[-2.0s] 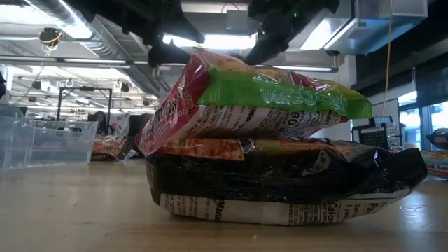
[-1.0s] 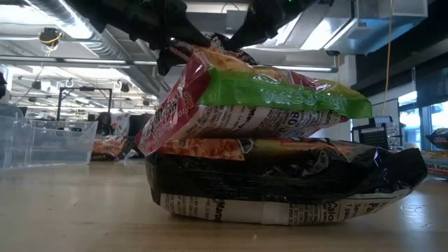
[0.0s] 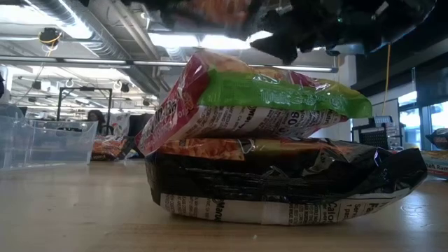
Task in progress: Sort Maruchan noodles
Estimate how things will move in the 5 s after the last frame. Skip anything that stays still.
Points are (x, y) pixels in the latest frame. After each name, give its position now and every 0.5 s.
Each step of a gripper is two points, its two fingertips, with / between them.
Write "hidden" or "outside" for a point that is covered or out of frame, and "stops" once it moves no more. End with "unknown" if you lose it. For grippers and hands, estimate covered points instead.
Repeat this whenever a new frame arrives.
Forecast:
black Fire Noodle packet: (214, 10) (214, 14) (223, 29) (208, 59) (194, 59) (168, 54) (99, 55) (65, 88) (73, 105) (80, 108) (87, 110)
clear plastic bin: (41, 141) (41, 141) (41, 141) (41, 141) (41, 141) (41, 141) (41, 141) (41, 141) (47, 141) (52, 140) (57, 139)
robot's left gripper: (212, 1)/outside (220, 12)/(220, 5) (199, 20)/(198, 6) (203, 18)/(202, 4) (209, 47)/(208, 35) (191, 45)/(190, 40) (113, 41)/(110, 37) (75, 84)/(70, 83) (91, 104)/(87, 104) (96, 104)/(94, 105) (101, 105)/(100, 105)
robot's right gripper: (255, 25)/(249, 42) (232, 11)/(227, 26) (230, 36)/(228, 41) (210, 63)/(210, 67) (206, 61)/(206, 65) (208, 47)/(208, 64) (230, 56)/(226, 72) (232, 60)/(228, 76) stops

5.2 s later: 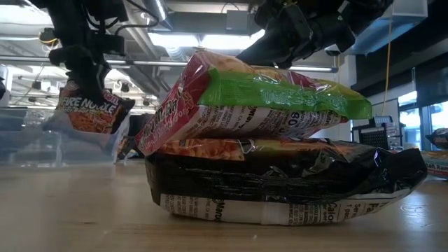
black Fire Noodle packet: (90, 112) (88, 121) (87, 130) stops
pink and yellow lime chili shrimp ramen packet: (249, 102) (249, 102) (249, 102) (249, 102) (249, 102) (249, 102) (249, 102) (250, 103) (256, 103) (265, 99) (262, 98)
black Maruchan packet with white nutrition label: (283, 181) (283, 181) (283, 181) (283, 181) (283, 181) (283, 181) (283, 181) (283, 181) (287, 181) (297, 183) (297, 183)
robot's left gripper: (104, 104)/(102, 105) (106, 106)/(103, 107) (105, 106)/(102, 108) (124, 86)/(123, 83) (162, 60)/(157, 51) (184, 69)/(179, 60) (181, 88)/(172, 77) (158, 88)/(143, 72) (155, 137)/(137, 128) (170, 126)/(153, 113) (164, 122)/(144, 104)
robot's right gripper: (233, 63)/(228, 77) (233, 64)/(229, 78) (233, 64)/(229, 78) (233, 63)/(228, 78) (240, 65)/(236, 80) (261, 63)/(252, 80) (303, 73)/(283, 100) (319, 69)/(288, 107) (364, 87)/(309, 131) (308, 76)/(280, 109) (394, 43)/(320, 97)

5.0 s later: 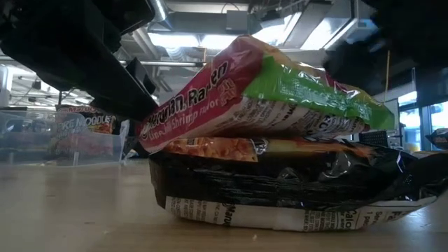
pink and yellow lime chili shrimp ramen packet: (262, 98) (260, 97) (260, 97) (251, 100) (235, 108) (236, 110) (234, 113) (228, 119) (217, 128) (217, 128) (232, 127)
black Maruchan packet with white nutrition label: (297, 183) (297, 183) (297, 183) (297, 184) (297, 184) (304, 183) (310, 183) (310, 183) (308, 183) (308, 183) (315, 185)
robot's left gripper: (164, 122)/(144, 104) (166, 122)/(146, 104) (168, 121)/(150, 104) (171, 121)/(154, 104) (171, 120)/(155, 103) (158, 97)/(144, 75) (163, 110)/(149, 81) (166, 140)/(152, 123) (166, 140)/(150, 124) (140, 151)/(107, 144) (163, 171)/(141, 173)
robot's right gripper: (394, 43)/(320, 97) (362, 94)/(310, 117) (372, 96)/(314, 119) (340, 115)/(311, 127) (319, 122)/(318, 122) (323, 92)/(323, 92) (316, 82)/(316, 82) (313, 84)/(312, 85) (349, 45)/(315, 84) (272, 54)/(279, 112) (246, 94)/(268, 154)

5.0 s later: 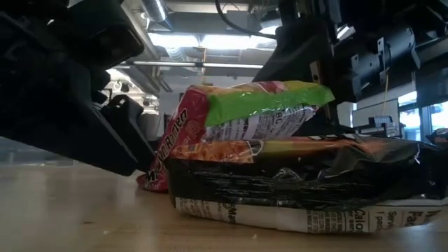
pink and yellow lime chili shrimp ramen packet: (232, 127) (239, 118) (244, 108) (250, 87) (259, 19) (248, 50) (240, 83) (233, 110) (235, 106) (238, 127) (238, 129)
black Maruchan packet with white nutrition label: (315, 185) (311, 193) (320, 195) (328, 196) stops
clear plastic bin: hidden hidden hidden (223, 136) (223, 136) (223, 136) (229, 136) (237, 136) (244, 135) (252, 136) (252, 136)
pink and yellow lime chili shrimp ramen packet: hidden hidden hidden hidden (216, 134) (216, 134) (220, 134) (225, 134) (233, 134) (248, 134) (248, 134)
robot's left gripper: (163, 171)/(141, 173) (184, 159)/(172, 158) (189, 144)/(178, 139) (158, 85)/(138, 64) (127, 71)/(94, 43) (132, 89)/(105, 69) (131, 92)/(105, 74) (132, 92)/(106, 74) stops
robot's right gripper: (246, 94)/(268, 154) (223, 89)/(248, 161) (225, 106)/(237, 142) (228, 64)/(232, 91) outside/(243, 21) (241, 42)/(242, 46) (232, 88)/(230, 88) (234, 113)/(231, 111) (239, 102)/(236, 101) (244, 133)/(240, 130) (240, 134)/(233, 129)

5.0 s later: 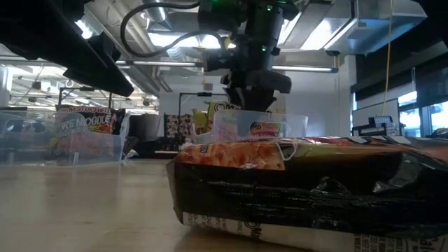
pink and yellow lime chili shrimp ramen packet: (238, 129) (229, 129) (228, 129) (228, 130) (226, 136) (225, 137) (227, 138) (226, 139) (227, 112) (228, 79) (229, 46)
clear plastic bin: (252, 136) (240, 136) (238, 136) (238, 136) (238, 136) (238, 136) (240, 136) (238, 136) (235, 136) (233, 136) (231, 136)
pink and yellow lime chili shrimp ramen packet: (248, 134) (230, 134) (228, 134) (228, 134) (226, 134) (225, 134) (226, 134) (225, 134) (223, 134) stops
robot's left gripper: (133, 93)/(108, 76) (133, 93)/(108, 77) (132, 93)/(106, 77) (132, 93)/(106, 77) (137, 94)/(112, 79) (140, 95)/(118, 81) (140, 95)/(118, 81) (142, 95)/(120, 81) (143, 94)/(121, 80) (171, 72)/(164, 64) (181, 41)/(185, 34)
robot's right gripper: (240, 134)/(233, 129) (218, 124)/(215, 119) (215, 119)/(212, 113) (219, 105)/(218, 98) (232, 88)/(227, 88) (228, 120)/(227, 120) (228, 135)/(227, 134) (227, 135)/(227, 134) (224, 105)/(224, 105) (232, 51)/(232, 51) (235, 25)/(235, 25)

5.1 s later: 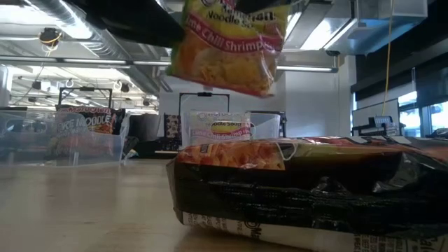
pink and yellow lime chili shrimp ramen packet: (230, 39) (221, 35) (212, 31) (208, 29) (208, 27) (208, 27) (209, 32) (209, 33) (211, 32) (215, 49) (220, 70)
robot's left gripper: (185, 44)/(187, 37) (198, 50)/(198, 41) (196, 49)/(195, 43) (183, 57)/(181, 51) (196, 56)/(198, 46) (197, 57)/(198, 47) (200, 61)/(203, 51) (200, 61)/(203, 51) (203, 60)/(205, 50) (201, 60)/(203, 47) (156, 71)/(152, 62)
robot's right gripper: (234, 18)/(234, 18) outside (229, 0)/(224, 11) (302, 48)/(286, 62) (286, 20)/(270, 44) (273, 15)/(261, 43) (259, 15)/(249, 41) (244, 10)/(238, 37) (215, 8)/(214, 27) (214, 20)/(214, 26) (224, 59)/(224, 62)

